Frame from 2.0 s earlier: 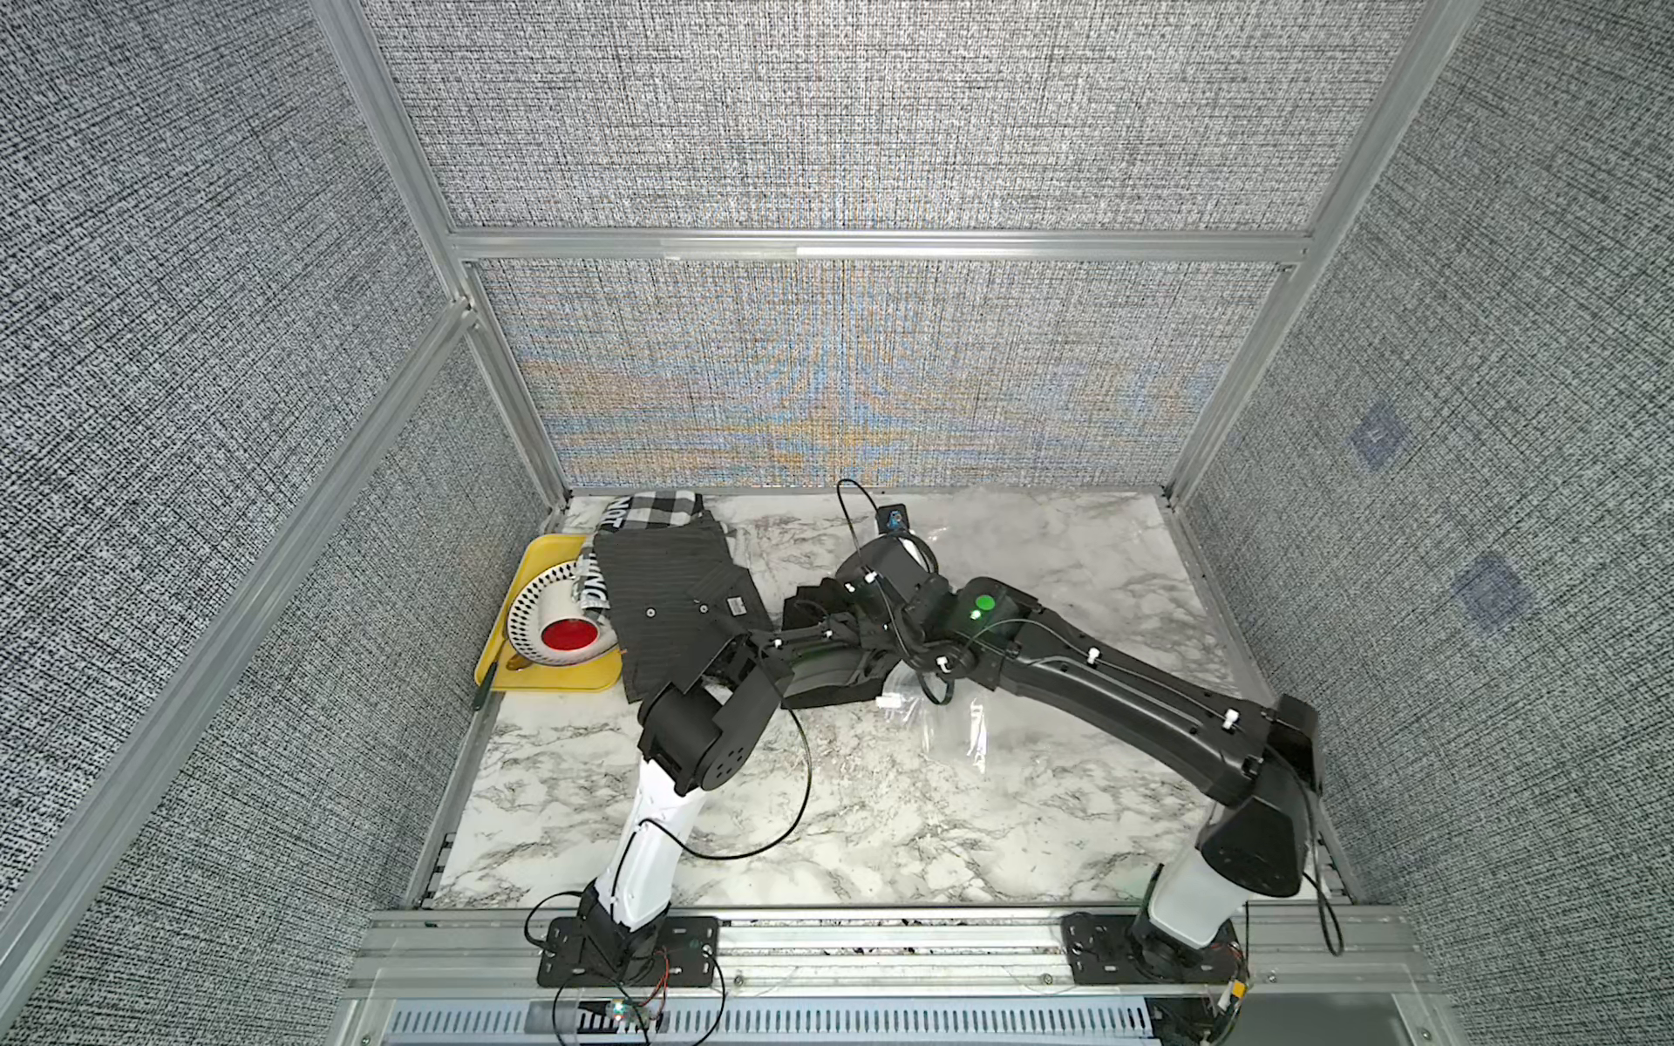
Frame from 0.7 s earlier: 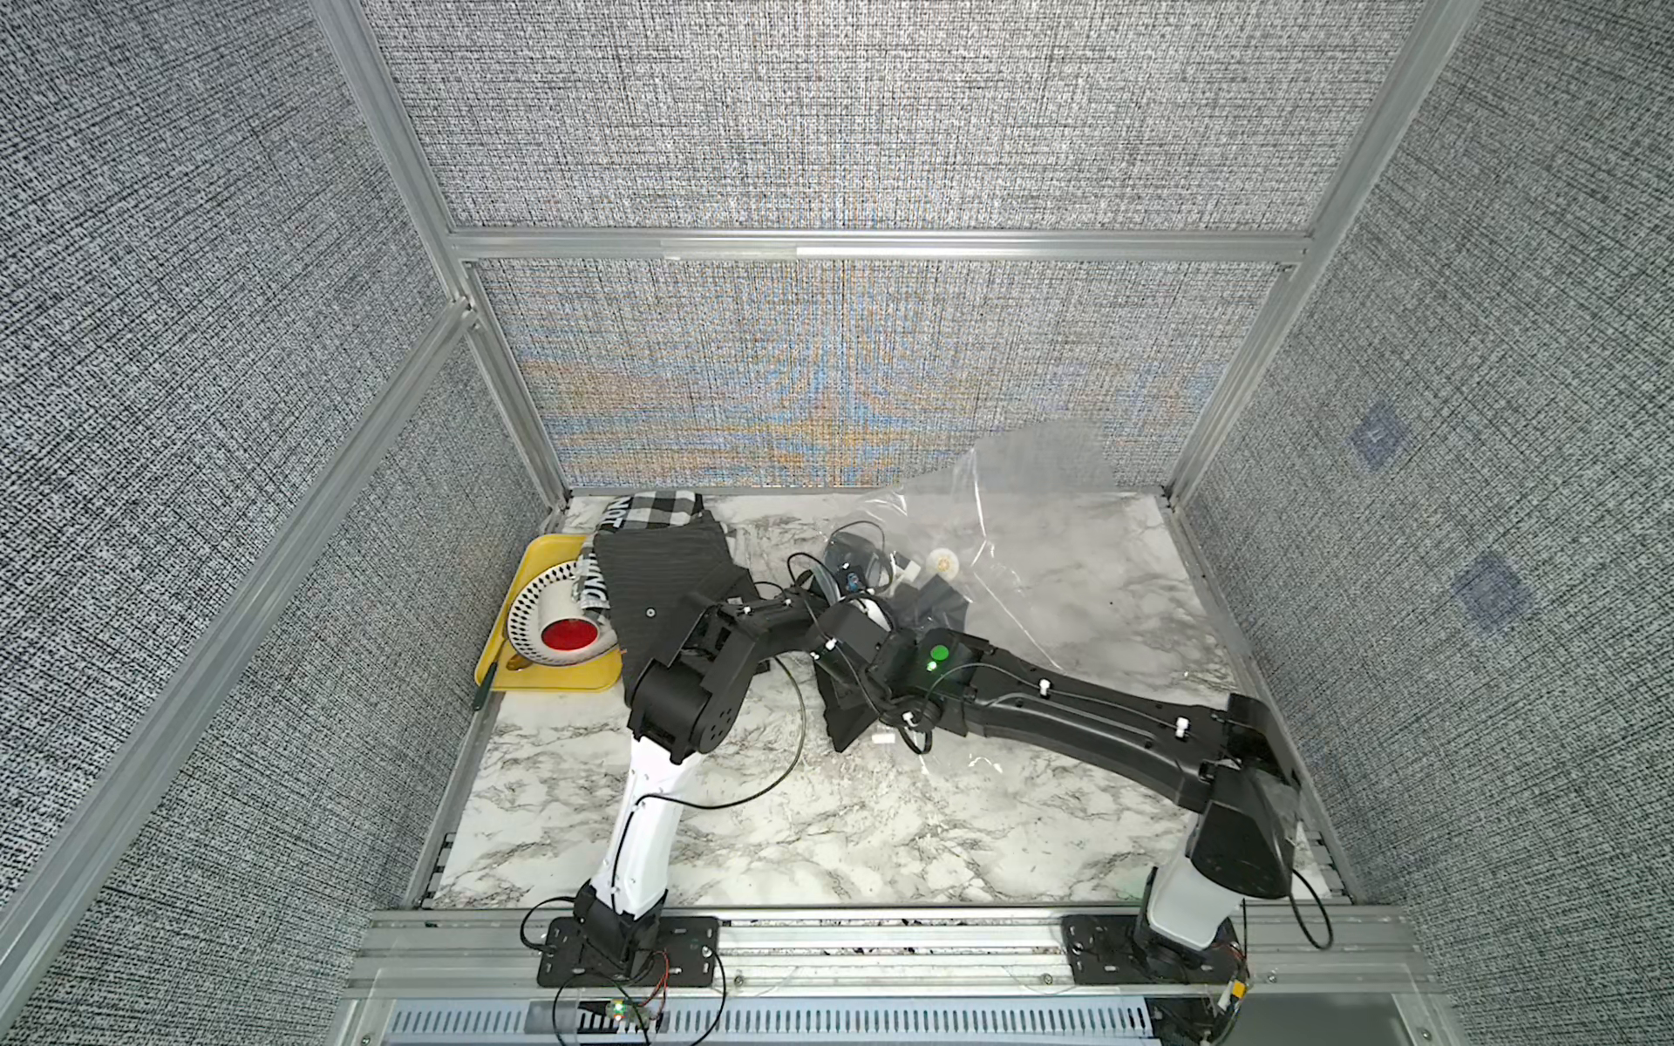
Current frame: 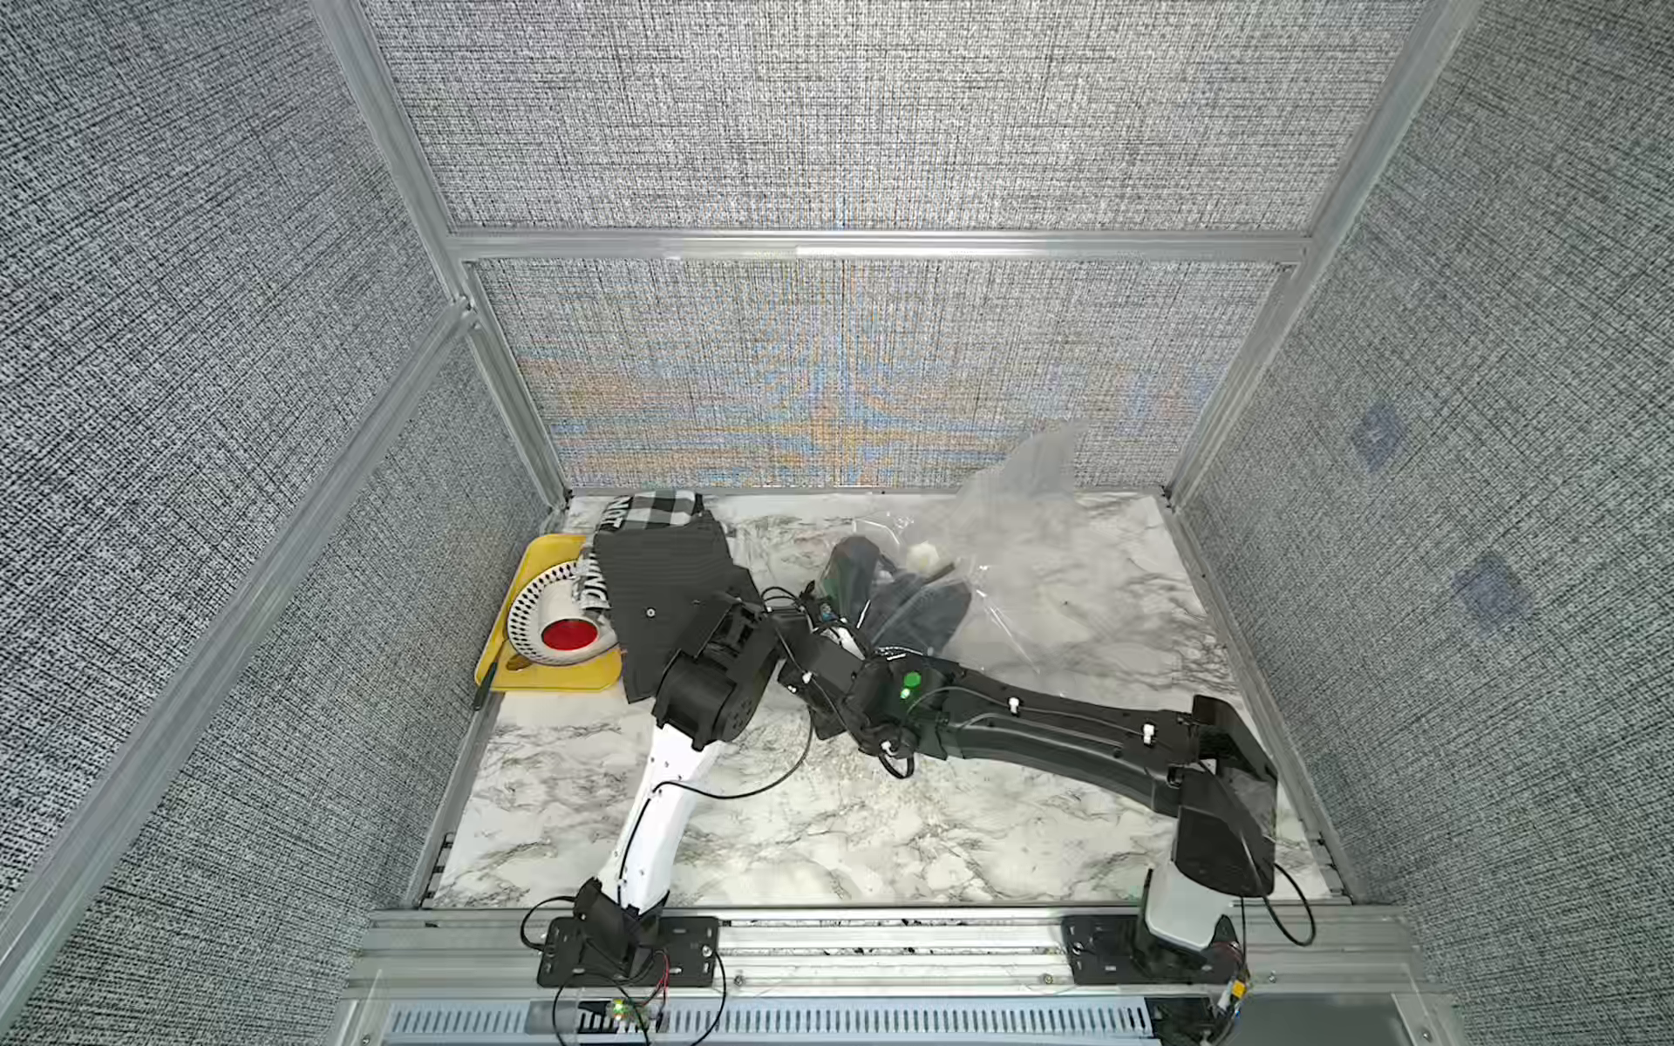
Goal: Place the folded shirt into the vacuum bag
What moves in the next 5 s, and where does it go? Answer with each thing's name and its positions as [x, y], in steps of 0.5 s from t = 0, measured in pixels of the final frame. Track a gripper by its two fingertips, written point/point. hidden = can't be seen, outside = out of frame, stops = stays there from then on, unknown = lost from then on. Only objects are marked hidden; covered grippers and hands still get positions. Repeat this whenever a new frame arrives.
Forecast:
black folded shirt: [892, 612] [889, 599] [902, 594] [896, 670] [882, 696] [868, 703] [868, 692] [870, 694] [883, 707] stops
clear plastic vacuum bag: [976, 567] [976, 567] [989, 581] [993, 602] [977, 617] [961, 629] [970, 632] [982, 630] [985, 638] stops
robot's left gripper: [959, 612]/[960, 607] [952, 611]/[953, 606] [948, 645]/[967, 596] [923, 680]/[967, 637] [893, 693]/[947, 678] [877, 686]/[929, 696] [858, 684]/[907, 699] [874, 668]/[882, 671] [890, 687]/[908, 692] [891, 677]/[927, 684] [859, 716]/[905, 730]
robot's right gripper: [831, 684]/[831, 684] [823, 674]/[823, 674] [847, 658]/[847, 658] [902, 640]/[902, 640] [895, 625]/[896, 625] [879, 642]/[879, 642] [877, 622]/[877, 622] [870, 644]/[870, 643] [892, 641]/[892, 641] [873, 657]/[873, 657] [893, 634]/[893, 634]

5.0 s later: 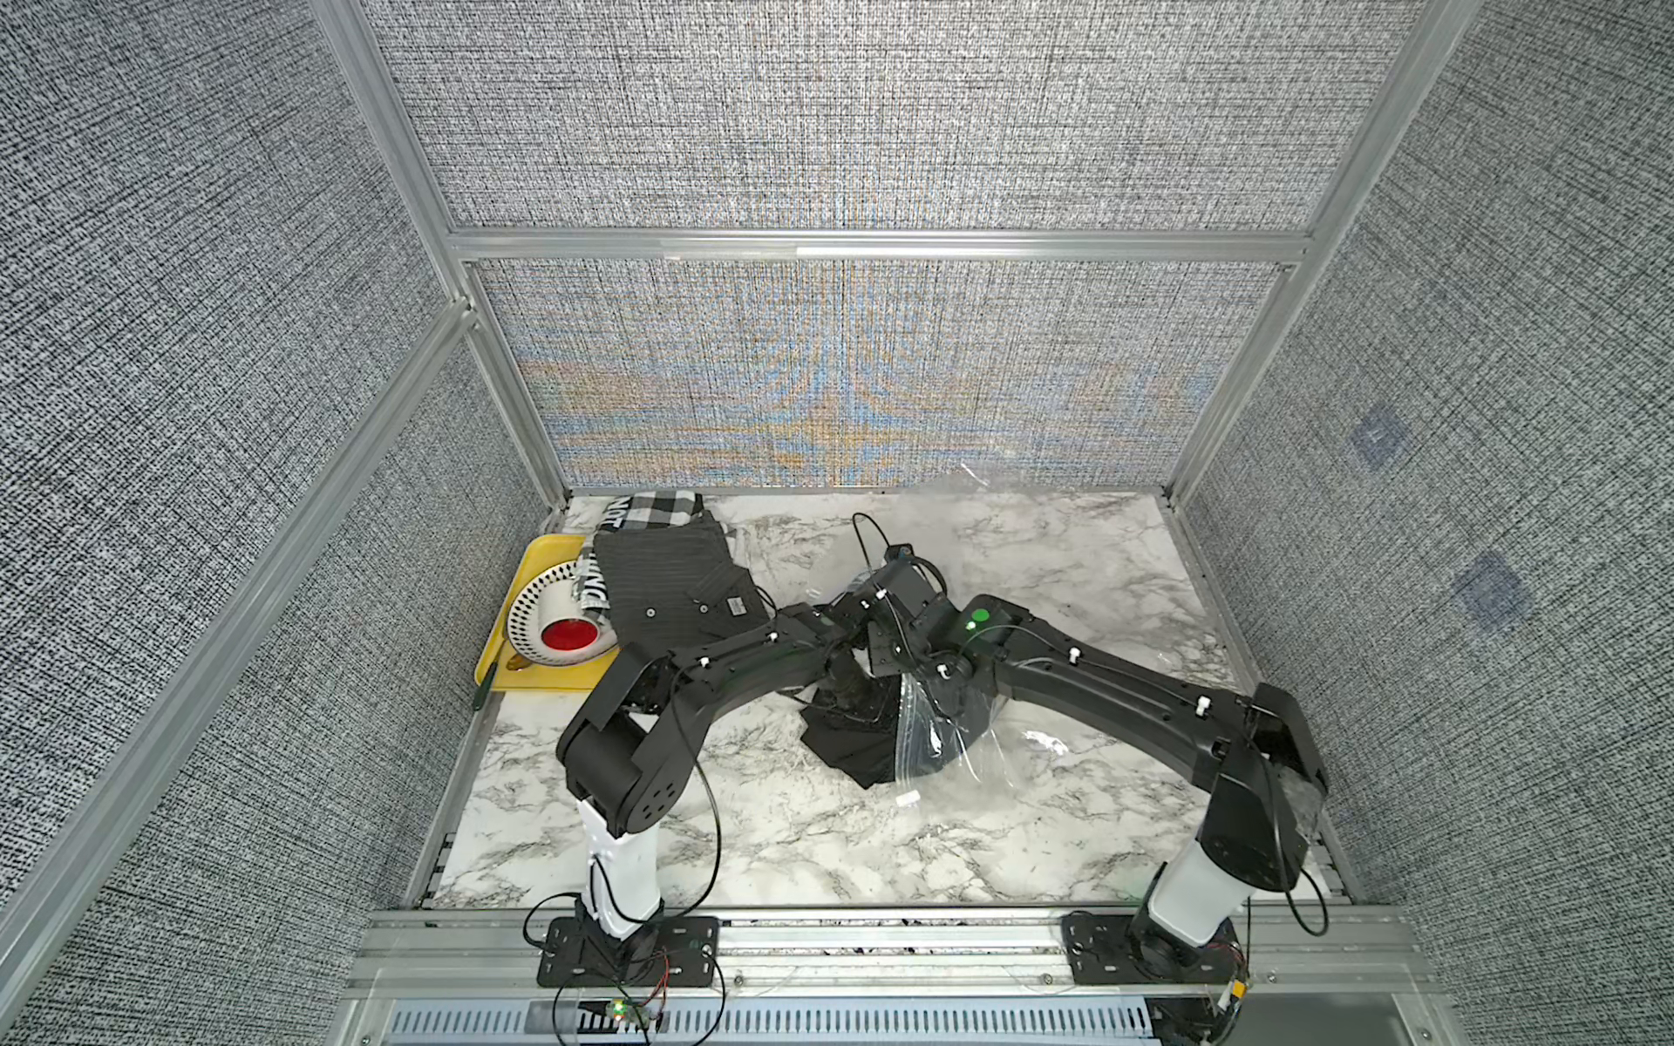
black folded shirt: [892, 714] [908, 714] [908, 717] [908, 714] [916, 707] [917, 698] [921, 695] [923, 693] [927, 677] [976, 586] [981, 569]
clear plastic vacuum bag: [994, 641] [997, 643] [994, 643] [986, 643] [981, 639] [973, 643] [970, 643] [970, 643] [970, 632] [966, 546] [962, 517]
robot's left gripper: [859, 716]/[905, 730] [849, 701]/[894, 722] [786, 642]/[840, 645] [824, 617]/[845, 615] [839, 589]/[841, 589] [828, 599]/[829, 598] [824, 606]/[825, 605] [825, 607]/[826, 607] [833, 577]/[834, 577] [879, 466]/[879, 466] [894, 422]/[894, 421]
robot's right gripper: [893, 634]/[893, 634] [910, 634]/[910, 634] [892, 658]/[892, 658] [890, 656]/[890, 656] [892, 685]/[938, 672] [879, 802]/[939, 765] [911, 858]/[962, 826] [922, 830]/[955, 812] [944, 797]/[945, 797] [1007, 696]/[1007, 696] [1022, 656]/[1022, 656]

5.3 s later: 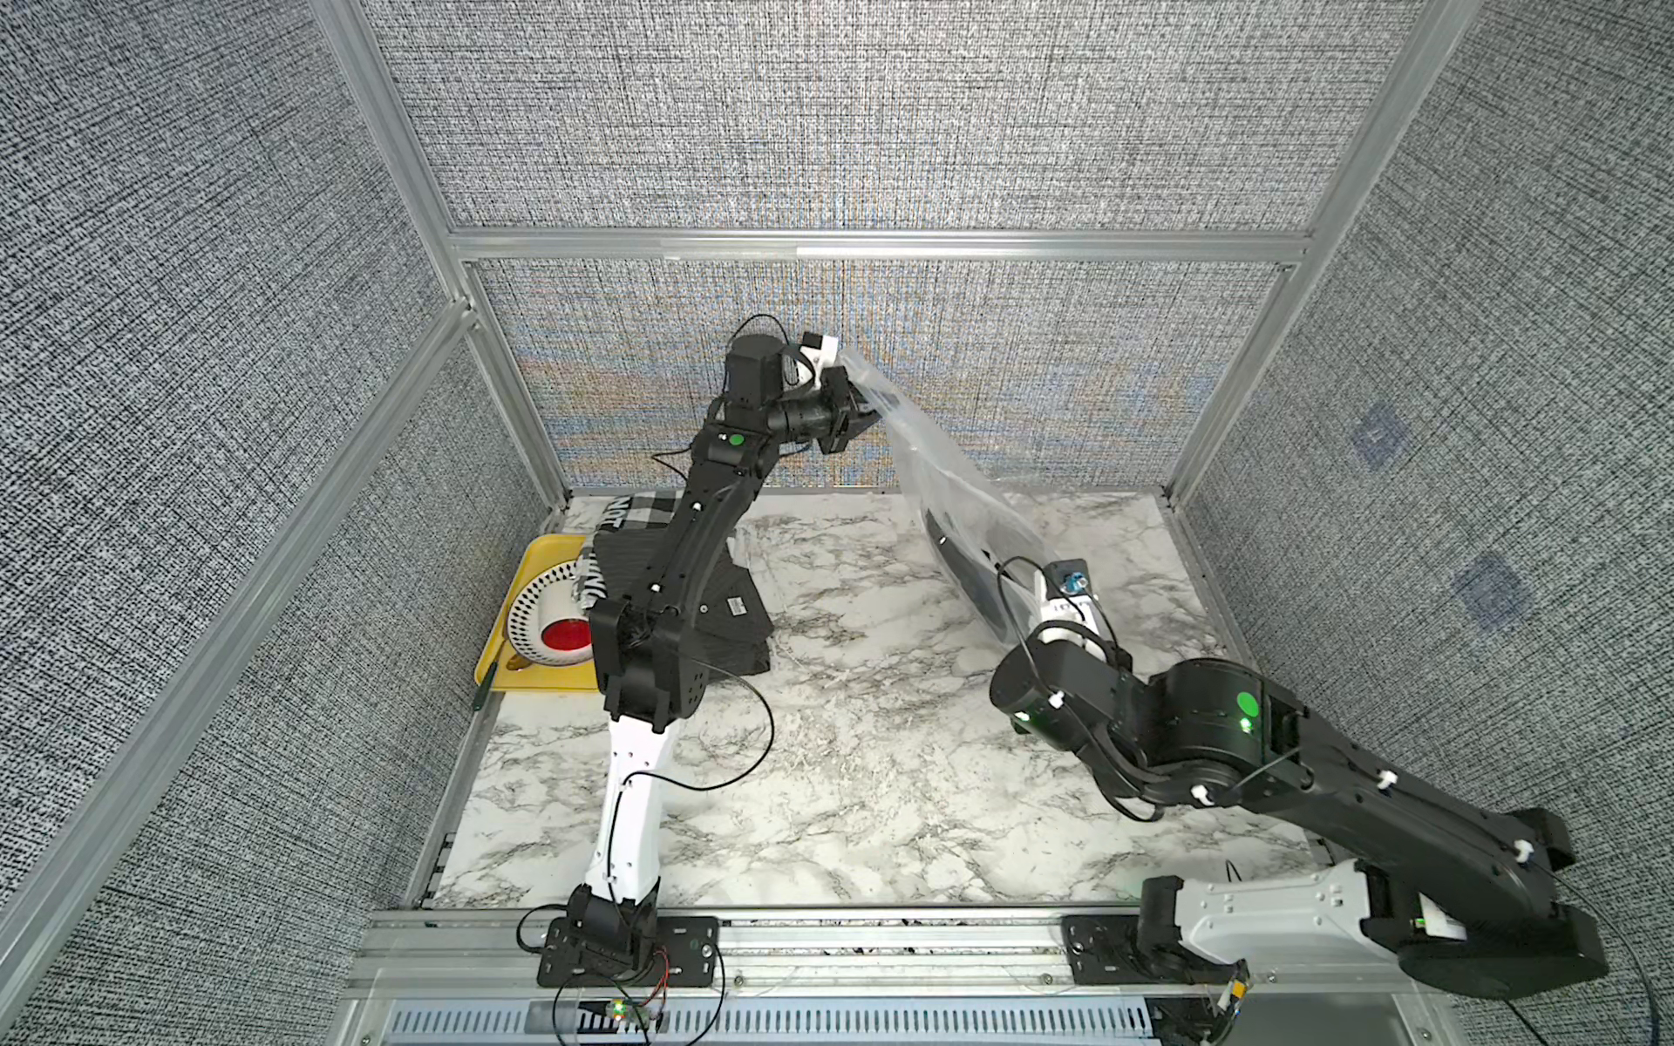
black folded shirt: [978, 570] [983, 626] [1027, 550] [1013, 605] [1026, 613] [1032, 615] [1031, 615] [1032, 613] [1040, 607] [1048, 602] [1051, 595]
clear plastic vacuum bag: [960, 510] [982, 591] [1008, 499] [995, 584] [985, 615] [979, 622] [978, 617] [979, 615] [983, 603] [987, 591] [986, 586]
robot's left gripper: [894, 403]/[895, 402] [860, 536]/[861, 535] [929, 340]/[929, 340] [869, 504]/[869, 503] [842, 591]/[843, 591] [838, 609]/[839, 608] [834, 613]/[834, 613] [833, 620]/[834, 620] [835, 611]/[836, 611] [815, 594]/[845, 584] [786, 636]/[827, 621]
robot's right gripper: [1032, 648]/[1032, 648] [972, 736]/[973, 736] [1099, 580]/[1099, 580] [972, 705]/[972, 705] [914, 723]/[981, 694] [889, 722]/[949, 692] [871, 780]/[925, 744] [927, 767]/[974, 749] [953, 693]/[955, 693] [1016, 628]/[1017, 628] [982, 611]/[982, 611]

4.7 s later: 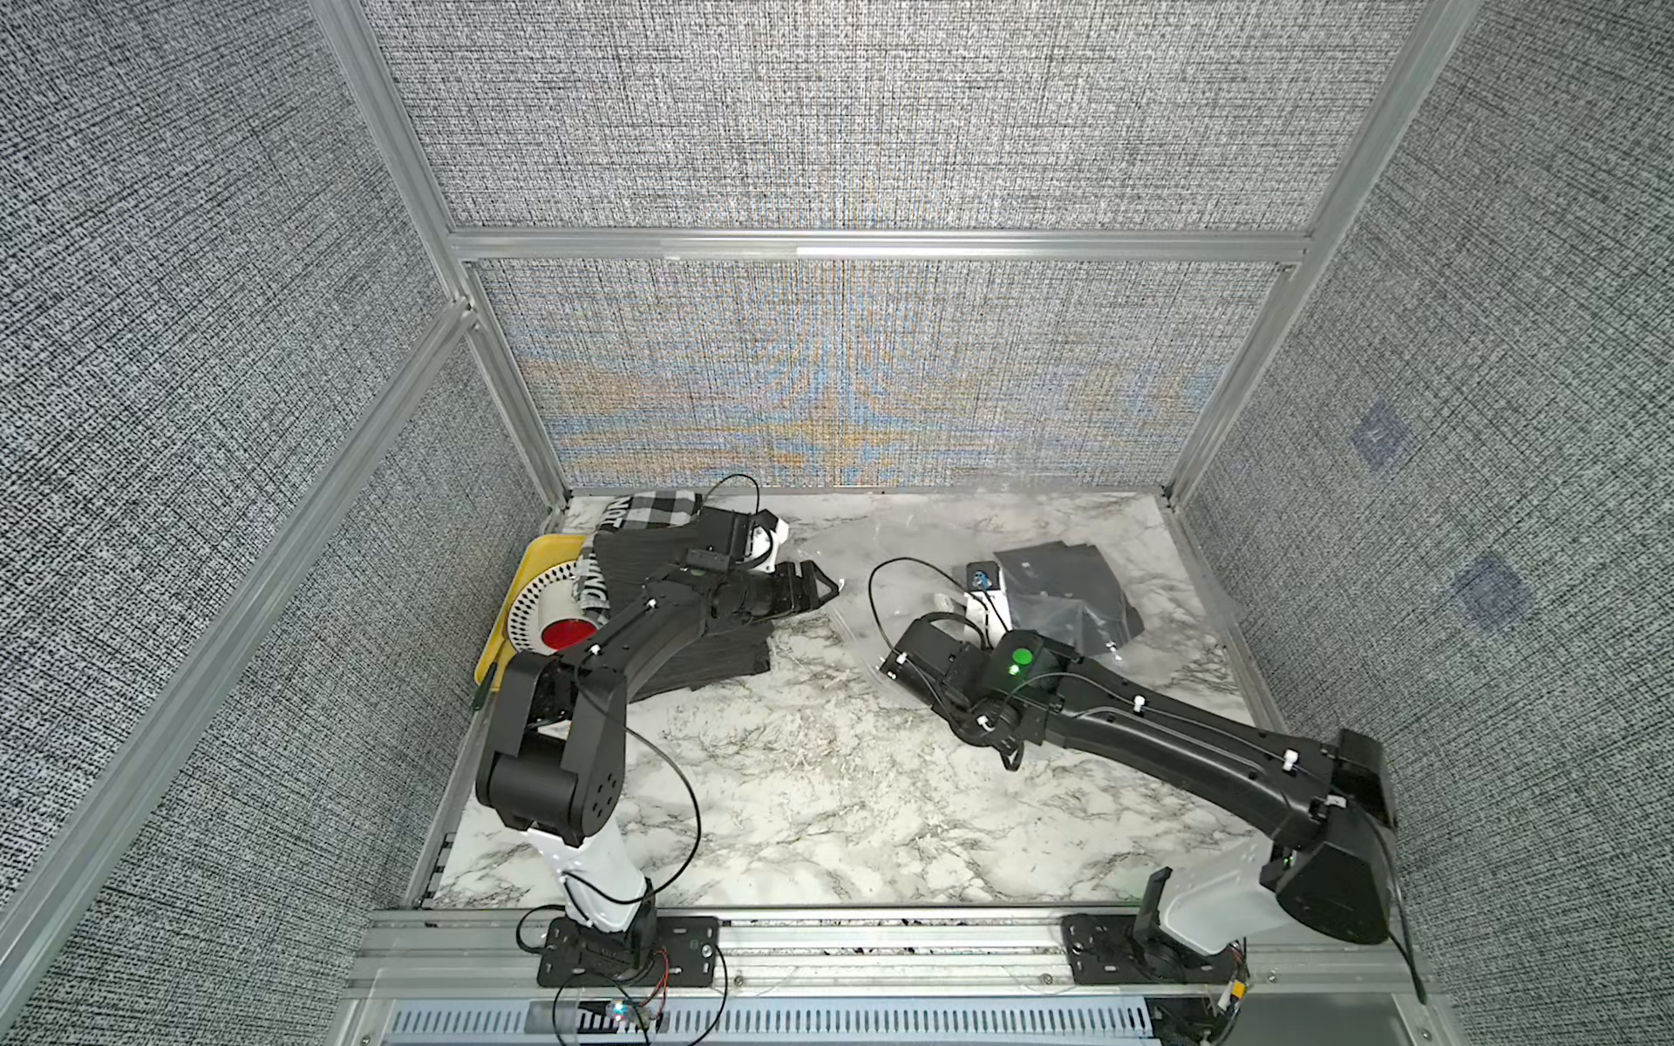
dark pinstriped folded shirt: [683, 607] [683, 607] [683, 607] [683, 607] [683, 607] [683, 607] [683, 607] [683, 607] [696, 601] [711, 591] [738, 588]
robot's left gripper: [796, 605]/[837, 592] [804, 627]/[842, 609] [847, 596]/[848, 595] [806, 626]/[821, 618] [725, 619]/[782, 596] [621, 690]/[679, 650] [618, 711]/[668, 666] [633, 701]/[672, 665] [693, 670]/[696, 667] [721, 641]/[723, 638] [750, 615]/[751, 612]
robot's right gripper: [1002, 632]/[1002, 632] [956, 597]/[956, 597] [965, 585]/[965, 585] [971, 595]/[971, 595] [985, 582]/[985, 582] [983, 588]/[983, 588] [933, 632]/[933, 632] [921, 641]/[921, 641] stops

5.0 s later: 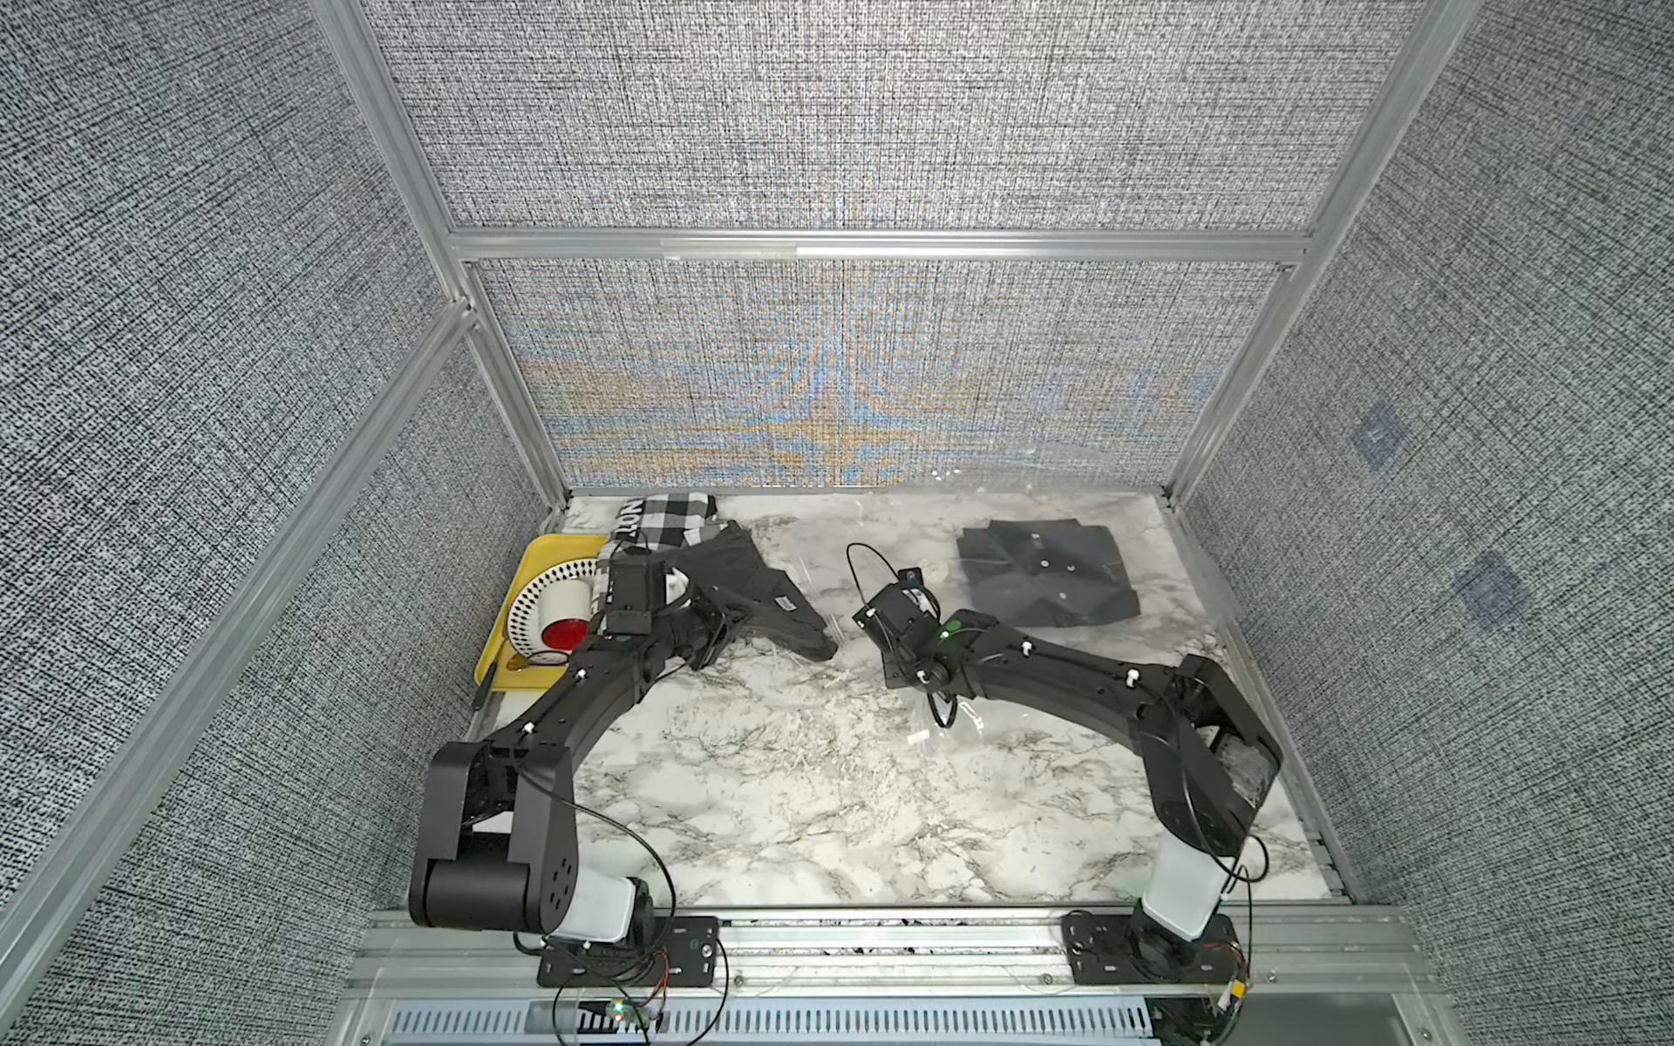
dark pinstriped folded shirt: [738, 588] [761, 591] [781, 625] [787, 649] [787, 649] [787, 649] [778, 661] [757, 689] [740, 717] stops
robot's left gripper: [750, 615]/[751, 612] [777, 597]/[778, 593] [806, 673]/[829, 637] [680, 625]/[729, 586] [686, 603]/[727, 587] [678, 617]/[725, 601] [696, 612]/[698, 611] [655, 694]/[658, 692] [619, 721]/[682, 677] [771, 681]/[837, 683] [801, 687]/[852, 693]
robot's right gripper: [918, 651]/[918, 651] [922, 642]/[922, 642] [925, 650]/[925, 650] [941, 655]/[941, 655] [944, 649]/[944, 649] [947, 650]/[947, 650] stops

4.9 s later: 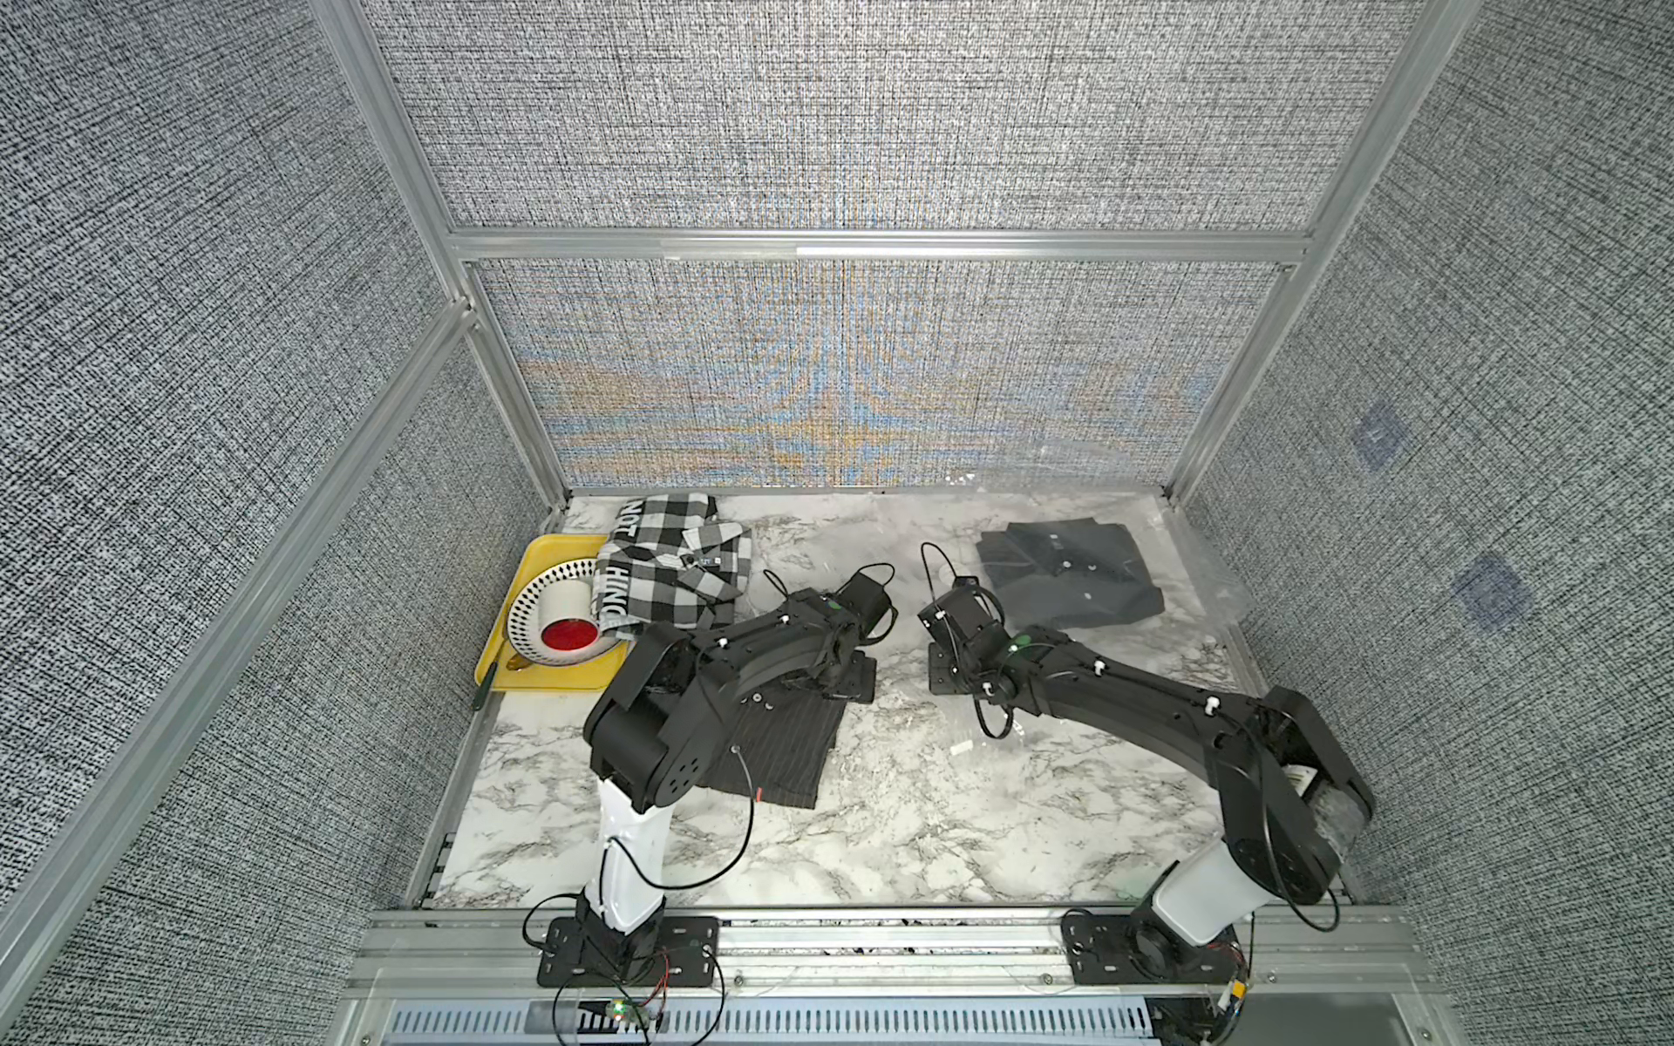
black folded shirt: [1070, 573] [1070, 573] [1059, 581] [1059, 588] [1070, 604] stops
dark pinstriped folded shirt: [740, 717] [748, 714] [798, 690] [821, 677] [813, 677] [802, 679] [805, 678] [824, 667] [833, 660] [834, 665] [836, 675]
robot's left gripper: [795, 685]/[854, 693] [816, 677]/[821, 677] [854, 642]/[859, 640] [866, 618]/[869, 614] [849, 618]/[853, 614] [834, 623]/[839, 621] [840, 617]/[845, 614] [859, 604]/[863, 601] [864, 593]/[867, 589] [846, 611]/[881, 572] [840, 654]/[870, 632]
robot's right gripper: [954, 662]/[954, 662] [950, 673]/[950, 673] [933, 679]/[933, 679] [927, 690]/[927, 690] [926, 675]/[926, 675] stops

